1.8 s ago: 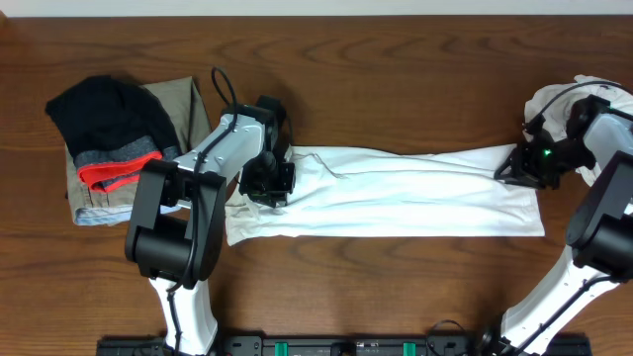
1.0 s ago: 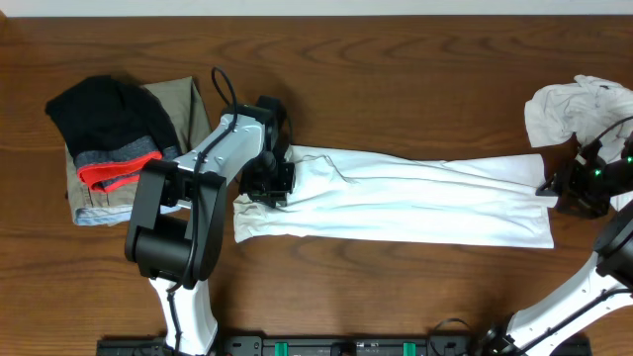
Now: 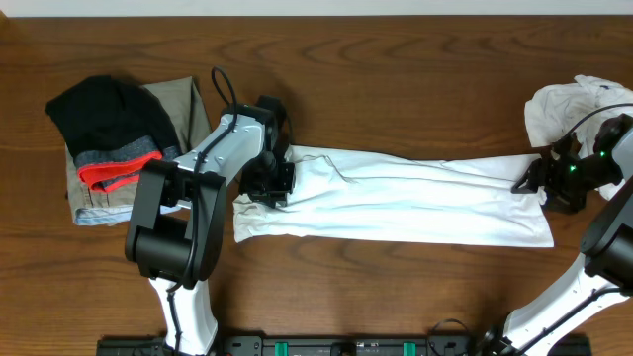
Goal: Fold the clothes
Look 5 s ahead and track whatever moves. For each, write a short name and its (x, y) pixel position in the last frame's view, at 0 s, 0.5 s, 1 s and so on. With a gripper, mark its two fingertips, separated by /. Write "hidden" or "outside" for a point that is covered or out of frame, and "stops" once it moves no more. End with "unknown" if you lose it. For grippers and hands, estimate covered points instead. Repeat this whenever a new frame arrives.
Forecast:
white t-shirt: (392, 197) (400, 195) (407, 193) (415, 191) (387, 192) (381, 191) stops
robot's left gripper: (276, 204)/(285, 205) (276, 205)/(285, 205) (280, 184)/(284, 184) (280, 173)/(284, 174) stops
robot's right gripper: (514, 190)/(537, 204) (524, 201)/(524, 201) (551, 181)/(551, 181) (533, 170)/(533, 170) (457, 165)/(457, 165) (407, 176)/(422, 175) (428, 173)/(442, 171) (431, 167)/(435, 166) (414, 145)/(418, 145) (434, 172)/(434, 172) (430, 202)/(430, 202)

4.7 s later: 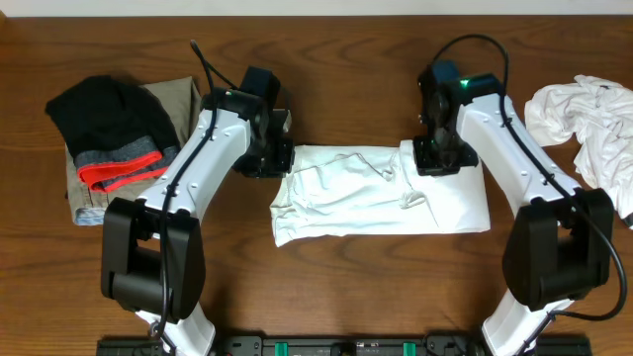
robot's left gripper: (279, 173)/(284, 174) (279, 173)/(284, 174) (279, 173)/(284, 174) (279, 173)/(284, 174) (279, 173)/(284, 174) (270, 172)/(294, 174) (273, 178)/(300, 179) (286, 195)/(310, 193) (292, 198)/(310, 196) (274, 177)/(297, 174) (297, 192)/(316, 190)
robot's right gripper: (436, 175)/(436, 175) (406, 217)/(406, 217) (440, 154)/(441, 154) (454, 141)/(454, 141) (439, 152)/(439, 152) (445, 145)/(447, 145) (458, 124)/(461, 124) stops

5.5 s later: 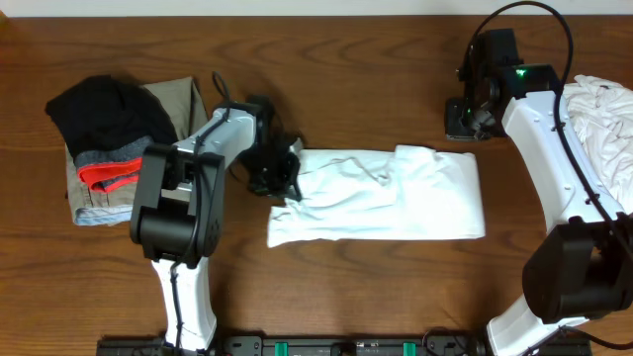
white t-shirt: (378, 195) (303, 185) (293, 174) (318, 178) (330, 181) (332, 182) (338, 184) (338, 184) (338, 184) (335, 182) (329, 179)
robot's left gripper: (296, 199)/(296, 199) (230, 175)/(231, 175) (221, 153)/(222, 153) (299, 150)/(301, 150) (337, 170)/(338, 170) (349, 174)/(367, 177) (313, 167)/(328, 167) (292, 175)/(308, 176) (291, 163)/(308, 165) (291, 165)/(310, 170) (275, 162)/(295, 166)
robot's right gripper: (458, 129)/(461, 129) (458, 130)/(461, 130) (458, 133)/(461, 133) (456, 135)/(459, 135) (454, 136)/(457, 136) (451, 137)/(454, 137) (429, 130)/(431, 130) (384, 146)/(389, 145) (374, 153)/(379, 151) (374, 155)/(380, 153) (377, 169)/(385, 167)

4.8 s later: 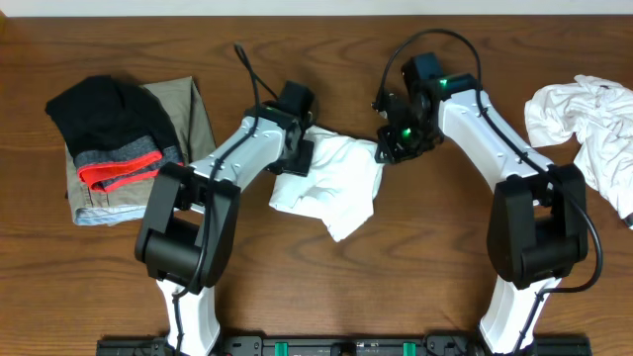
robot's left gripper: (281, 163)/(301, 167) (274, 176)/(296, 179) (278, 185)/(300, 188) (279, 186)/(300, 188) (279, 186)/(300, 188) (279, 186)/(301, 188) (279, 186)/(301, 189) (279, 186)/(301, 189) (276, 203)/(298, 204) stops
robot's right gripper: (377, 160)/(383, 158) (376, 179)/(386, 176) (370, 180)/(380, 180) (382, 184)/(393, 186) (366, 196)/(381, 193) (367, 197)/(367, 197) (387, 165)/(389, 165) (384, 177)/(392, 176) (368, 169)/(371, 168) (319, 191)/(322, 191) (347, 225)/(350, 224)

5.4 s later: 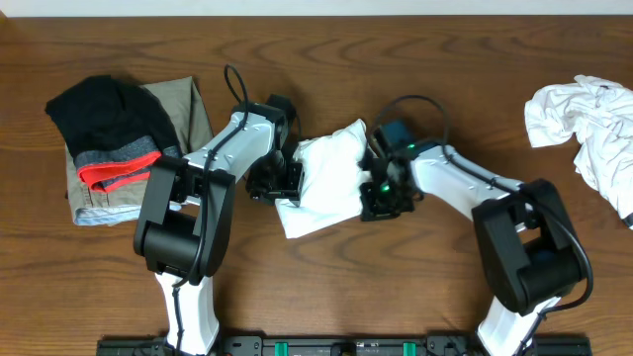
white t-shirt: (330, 179) (330, 180) (328, 180) (325, 180) (322, 184) (338, 191) (353, 188) (365, 181) stops
robot's left gripper: (276, 203)/(298, 205) (276, 203)/(298, 205) (272, 168)/(295, 172) (278, 113)/(301, 121) (277, 143)/(298, 151) (267, 190)/(290, 195) (267, 193)/(289, 197) (316, 144)/(332, 150) (335, 154)/(348, 161) (331, 176)/(345, 181) (316, 167)/(335, 172)
robot's right gripper: (365, 217)/(368, 217) (392, 214)/(395, 214) (387, 166)/(390, 165) (349, 182)/(352, 181) (355, 203)/(360, 201) (360, 187)/(371, 184) (387, 154)/(403, 150) (389, 150)/(395, 149) (400, 149)/(401, 149) (398, 168)/(401, 168) (398, 177)/(401, 176)

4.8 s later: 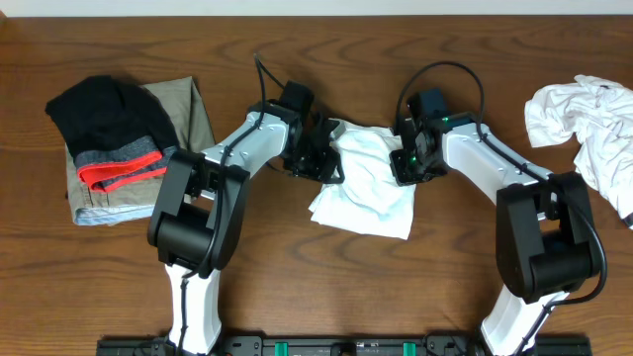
white t-shirt: (368, 180) (368, 180) (368, 180) (370, 183) (346, 184) (236, 158) (188, 117) (149, 104) (112, 115) (103, 127) (103, 127)
robot's left gripper: (327, 174)/(342, 179) (311, 163)/(336, 169) (329, 178)/(350, 183) (341, 188)/(352, 191) (314, 191)/(316, 192) (212, 156)/(214, 157) (160, 118)/(162, 119) (105, 113)/(108, 113) (64, 131)/(80, 128) (16, 168)/(69, 143) (10, 106)/(11, 105)
robot's right gripper: (398, 177)/(401, 177) (398, 177)/(401, 176) (398, 177)/(401, 176) (398, 177)/(401, 177) (402, 177)/(404, 177) (414, 142)/(416, 142) (415, 147)/(417, 147) (416, 150)/(418, 149) (417, 155)/(419, 154) stops

